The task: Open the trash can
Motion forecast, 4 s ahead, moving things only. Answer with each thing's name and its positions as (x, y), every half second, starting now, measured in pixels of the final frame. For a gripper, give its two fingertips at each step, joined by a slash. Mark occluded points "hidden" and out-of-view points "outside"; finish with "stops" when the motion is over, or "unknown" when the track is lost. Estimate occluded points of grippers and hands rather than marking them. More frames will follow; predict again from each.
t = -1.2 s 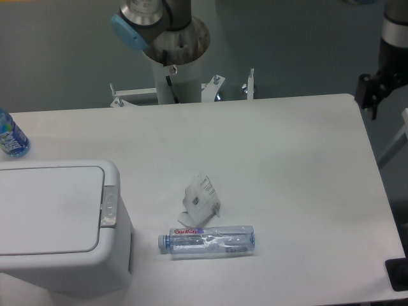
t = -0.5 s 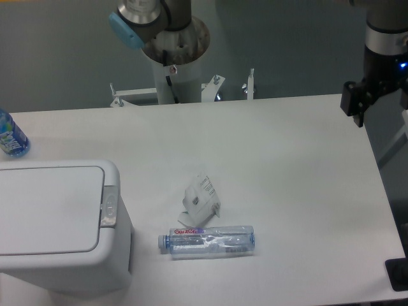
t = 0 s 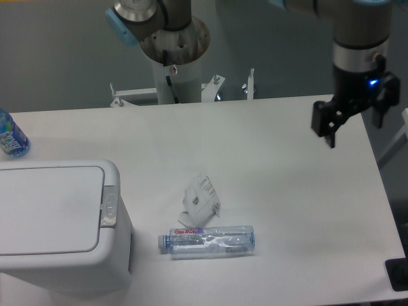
white trash can lid: (50, 210) (50, 210) (50, 210) (50, 210) (50, 210) (50, 210) (37, 208) (21, 206) (5, 203)
gripper: (376, 126)/(331, 144) (320, 153)/(282, 171) (250, 175)/(206, 189) (206, 186)/(158, 197) (177, 196)/(127, 204) (169, 200)/(120, 207) (168, 201)/(119, 208) stops

